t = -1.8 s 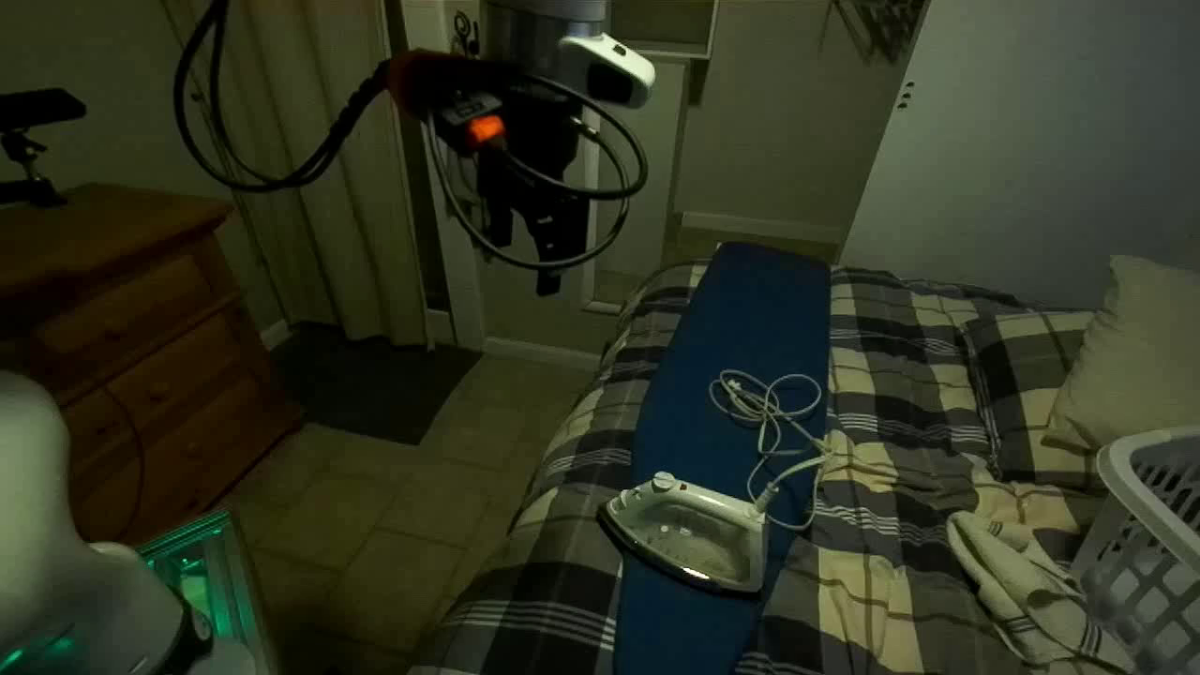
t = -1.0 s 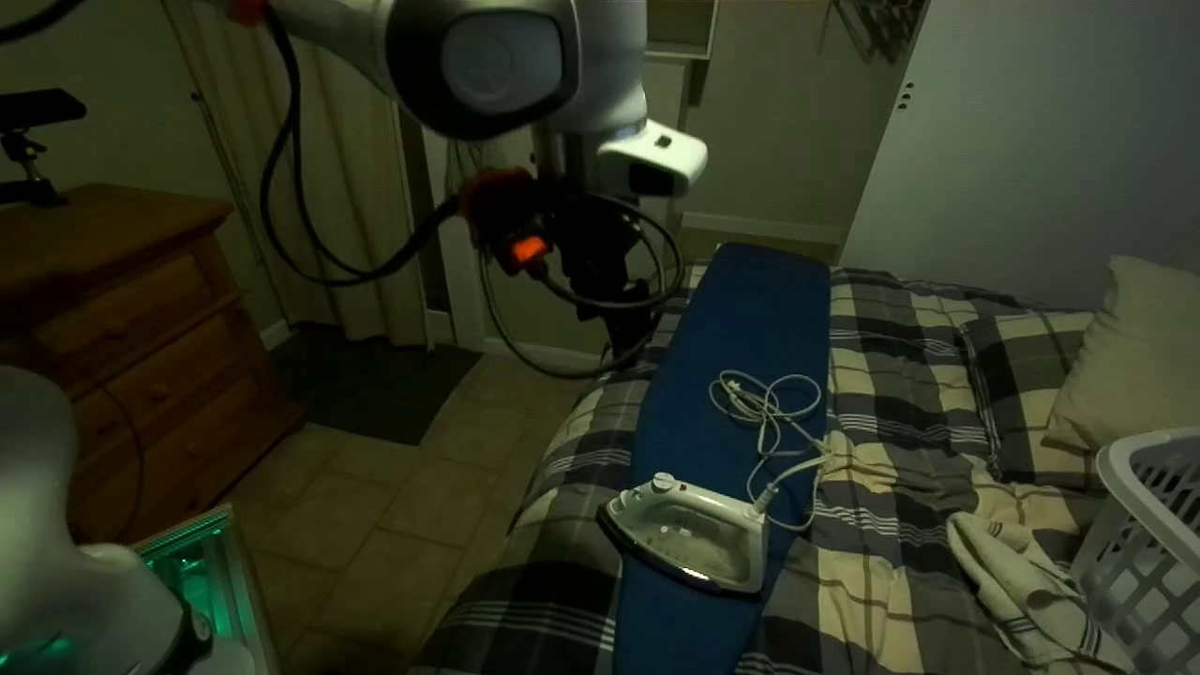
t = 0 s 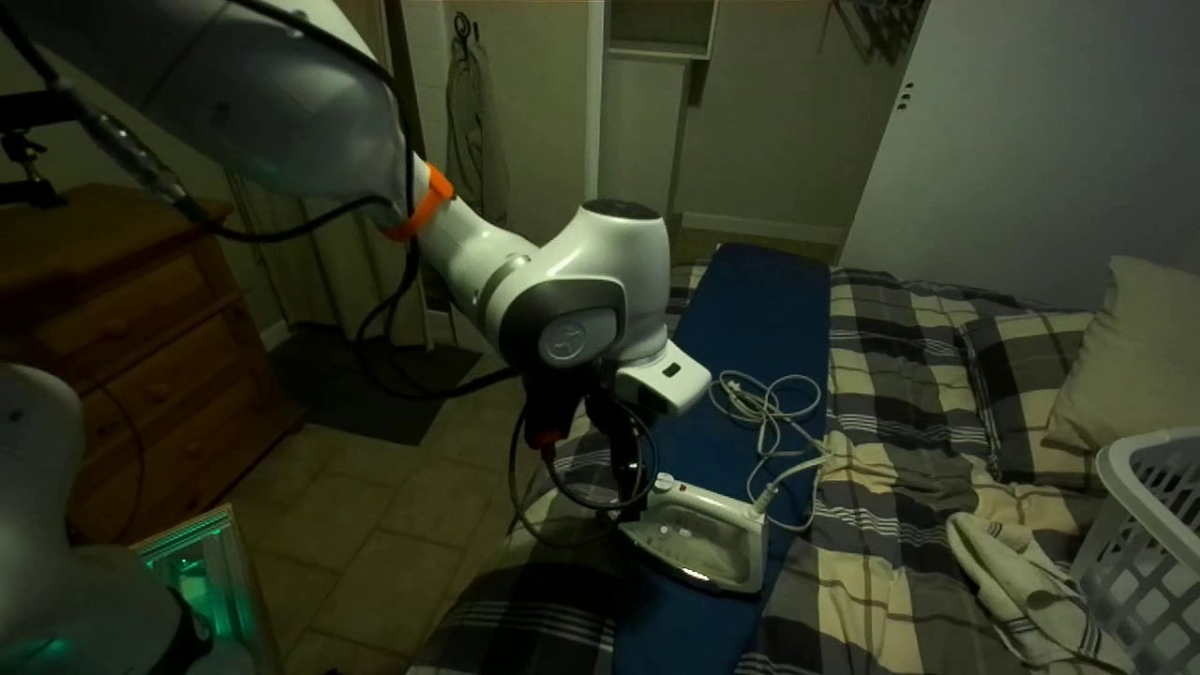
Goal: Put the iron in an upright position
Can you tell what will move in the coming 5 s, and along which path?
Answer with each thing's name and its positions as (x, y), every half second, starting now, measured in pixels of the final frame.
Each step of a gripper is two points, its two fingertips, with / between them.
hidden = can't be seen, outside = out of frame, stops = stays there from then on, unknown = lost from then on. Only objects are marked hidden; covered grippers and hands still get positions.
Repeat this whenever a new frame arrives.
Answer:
white clothes iron: (688, 536) (688, 536) (688, 536) (693, 535) (697, 535) (697, 537) (699, 541) (699, 542) (689, 541) (671, 533) (656, 523)
gripper: (632, 516)/(622, 463) (650, 523)/(638, 472) (660, 519)/(649, 470) (661, 515)/(654, 485) (665, 512)/(660, 490) (659, 515)/(655, 492) (676, 517)/(668, 484) (687, 522)/(673, 479) (681, 536)/(674, 517) (651, 542)/(651, 538) (650, 516)/(650, 516)

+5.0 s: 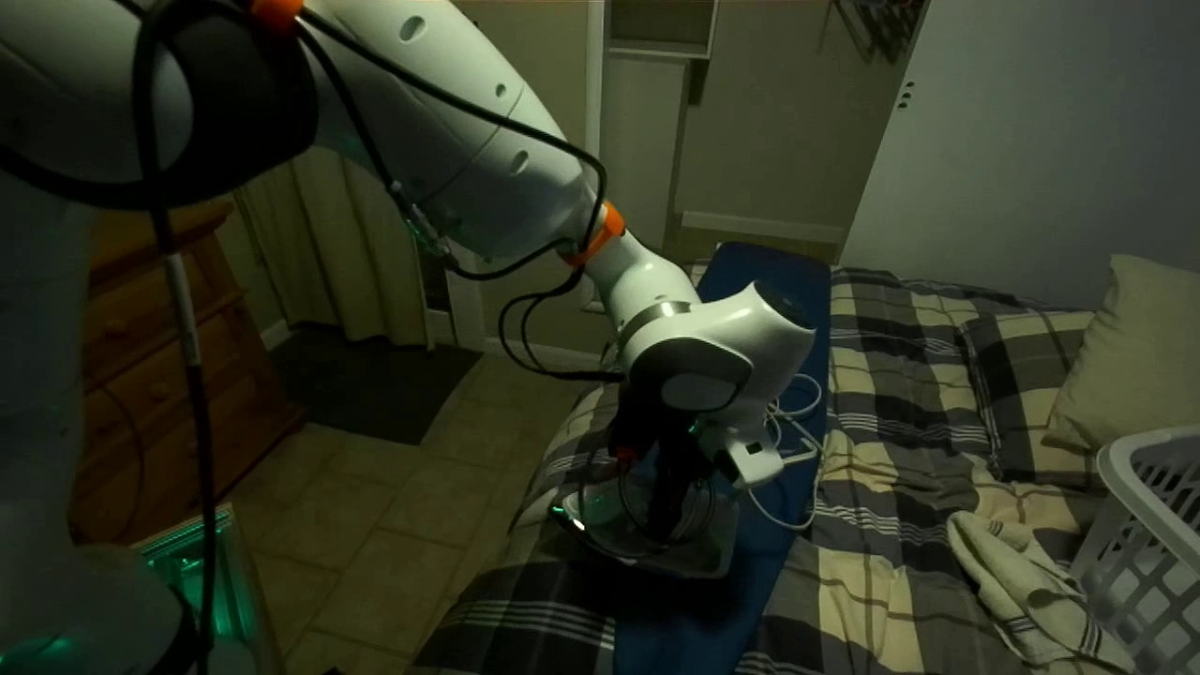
white clothes iron: (656, 523) (656, 522) (656, 522) (658, 517) (662, 504) (673, 489) (672, 483) (671, 482) (671, 484) (666, 495) (669, 501)
gripper: (650, 516)/(650, 516) (657, 509)/(657, 509) (652, 512)/(652, 512) (651, 494)/(651, 494) (653, 488)/(653, 488) (650, 471)/(650, 471) (652, 463)/(652, 463) (654, 469)/(654, 469) (655, 475)/(655, 475) (662, 490)/(662, 490) (675, 508)/(675, 508)

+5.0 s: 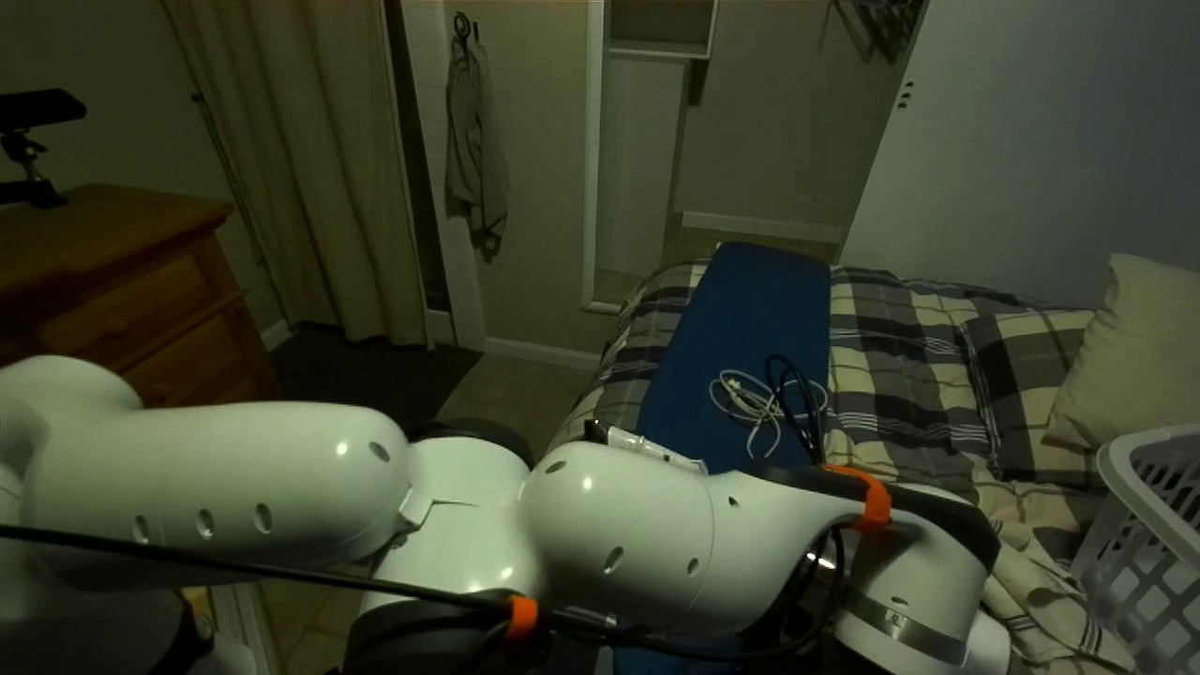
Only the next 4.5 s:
white clothes iron: (669, 501) (702, 503) (711, 504) (716, 510) (722, 516) stops
gripper: (675, 508)/(675, 508) (699, 520)/(699, 520) (702, 521)/(702, 521) (702, 539)/(719, 533) (703, 569)/(740, 553) (720, 590)/(756, 559) (767, 613)/(787, 559) (843, 598)/(839, 528) (909, 518)/(882, 451) (907, 479)/(875, 424)

